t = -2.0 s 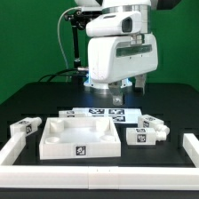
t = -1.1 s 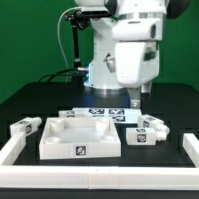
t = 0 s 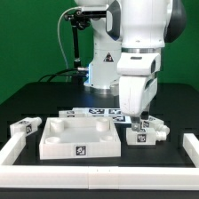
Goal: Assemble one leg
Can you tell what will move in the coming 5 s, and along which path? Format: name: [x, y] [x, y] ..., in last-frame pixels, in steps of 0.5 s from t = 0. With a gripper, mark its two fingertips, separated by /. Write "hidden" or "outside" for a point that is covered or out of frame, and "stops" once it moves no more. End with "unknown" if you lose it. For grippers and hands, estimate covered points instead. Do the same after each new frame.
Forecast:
white table leg with tags: [145, 136] [145, 136] [145, 136] [140, 124] [135, 109] [132, 104] [123, 101] [123, 109] [122, 114] stops
gripper: [137, 129]/[143, 120] [141, 134]/[143, 124] [141, 142]/[142, 131] [139, 135]/[140, 130] [131, 110]/[133, 107] [128, 107]/[130, 104] [119, 103]/[122, 100] [119, 113]/[122, 109] [117, 118]/[122, 112] [117, 110]/[127, 101] [133, 104]/[146, 96]

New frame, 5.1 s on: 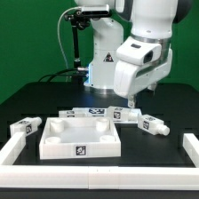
white table leg with tags: [153, 125] [154, 124] [158, 122] [163, 120] [165, 119] stops
gripper: [136, 109]/[150, 100] [149, 124]/[163, 115] [144, 125]/[157, 117] [161, 117]/[166, 114] [154, 119]/[160, 115] [141, 113]/[155, 105] [125, 99]/[142, 92] [118, 98]/[137, 91] [102, 96]/[123, 89] [84, 96]/[109, 90] [79, 99]/[106, 95]

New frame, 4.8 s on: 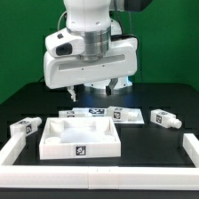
white square tabletop: [80, 138] [80, 138] [80, 138] [80, 138] [80, 138] [80, 138] [83, 137] [108, 142] [132, 144] [137, 145] [152, 150]
gripper: [78, 99]/[105, 94] [69, 105]/[98, 105] [59, 113]/[88, 111] [36, 119]/[67, 117] [34, 122]/[65, 120] [31, 138]/[61, 136] [41, 137]/[51, 137] [74, 137]/[77, 137] [90, 140]/[93, 140] [91, 140]/[93, 141] [105, 147]/[108, 147]

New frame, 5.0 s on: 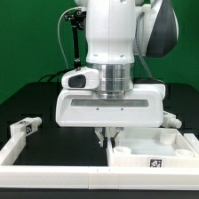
white square tabletop: [152, 150] [156, 153] [155, 153] stops
gripper: [105, 147]/[108, 147] [109, 150]/[112, 150] [108, 152]/[112, 152] [88, 138]/[120, 138] [65, 109]/[98, 109] [34, 111]/[64, 112] [27, 113]/[54, 112] [17, 112]/[41, 112] [15, 116]/[39, 117] [7, 119]/[30, 122] [9, 123]/[31, 127]

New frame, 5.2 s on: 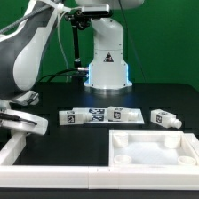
white table leg with tags: [25, 127] [28, 124] [47, 109] [59, 106] [96, 95] [115, 96] [153, 104] [166, 111] [190, 124] [191, 131] [187, 133]
gripper: [9, 123]/[32, 127] [15, 124]/[25, 126] [45, 103]/[55, 105] [45, 107]/[56, 108] [98, 85]/[113, 85] [102, 91]/[117, 92] [139, 95]/[155, 96] [158, 104]/[174, 104] [180, 115]/[197, 115] [181, 122]/[197, 123] [177, 125]/[193, 125]

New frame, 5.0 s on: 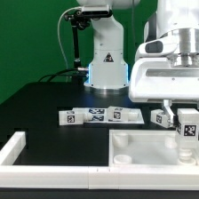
white table leg with tags: [187, 133] [188, 134] [187, 134] [189, 142] [190, 143] [188, 142] [188, 142] [190, 142] [189, 142] [187, 142] [185, 142]
gripper: [177, 125]/[193, 125] [178, 125]/[194, 126] [177, 125]/[194, 126] [179, 134]/[195, 134] [180, 134]/[196, 135] [175, 132]/outside [171, 130]/outside [176, 131]/outside [184, 131]/outside [180, 131]/[194, 136] [182, 133]/[189, 137]

